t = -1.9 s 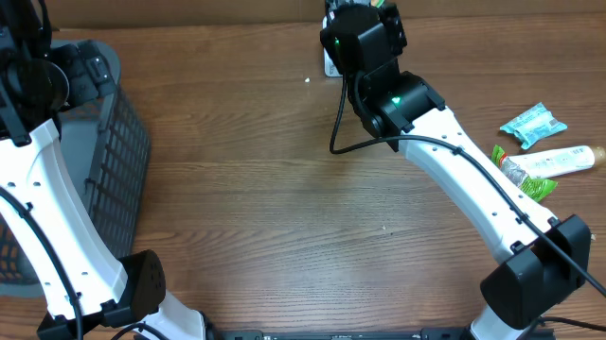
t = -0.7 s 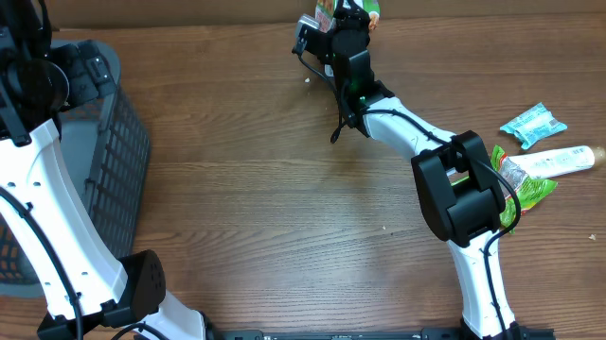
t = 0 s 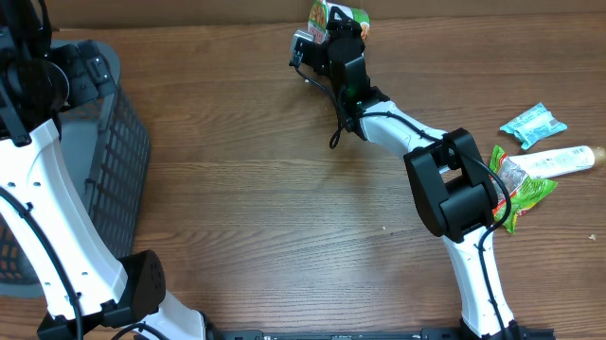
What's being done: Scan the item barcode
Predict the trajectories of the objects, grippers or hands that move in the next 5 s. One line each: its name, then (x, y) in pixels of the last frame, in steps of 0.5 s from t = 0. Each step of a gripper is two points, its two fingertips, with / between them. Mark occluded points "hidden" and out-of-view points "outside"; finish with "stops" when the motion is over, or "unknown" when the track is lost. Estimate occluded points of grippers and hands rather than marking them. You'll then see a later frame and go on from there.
instant noodle cup: (338, 21) (371, 15) (449, 48) (493, 105) (493, 119) (493, 116) (492, 111) stops
robot's right gripper: (326, 38)/(336, 12) (336, 23)/(361, 1) (463, 53)/(499, 60) (485, 91)/(516, 102) (480, 100)/(522, 118) (489, 78)/(533, 98) (431, 144)/(485, 140) (431, 175)/(487, 164) (431, 182)/(486, 170) (442, 168)/(503, 155) (448, 172)/(508, 158)

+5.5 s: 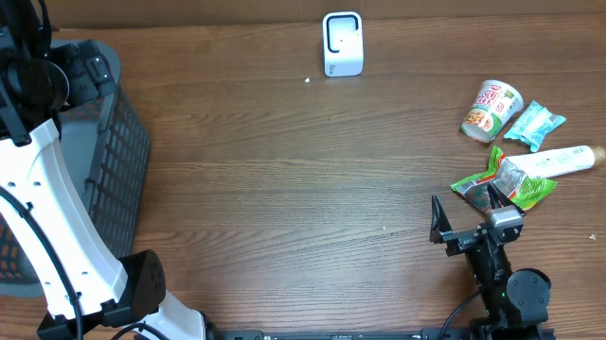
robot's left gripper: (28, 100)/(96, 75) (28, 100)/(96, 75) (28, 100)/(96, 75) (44, 104)/(109, 79) (146, 138)/(199, 128) (161, 182)/(215, 182) (168, 195)/(221, 197) stops

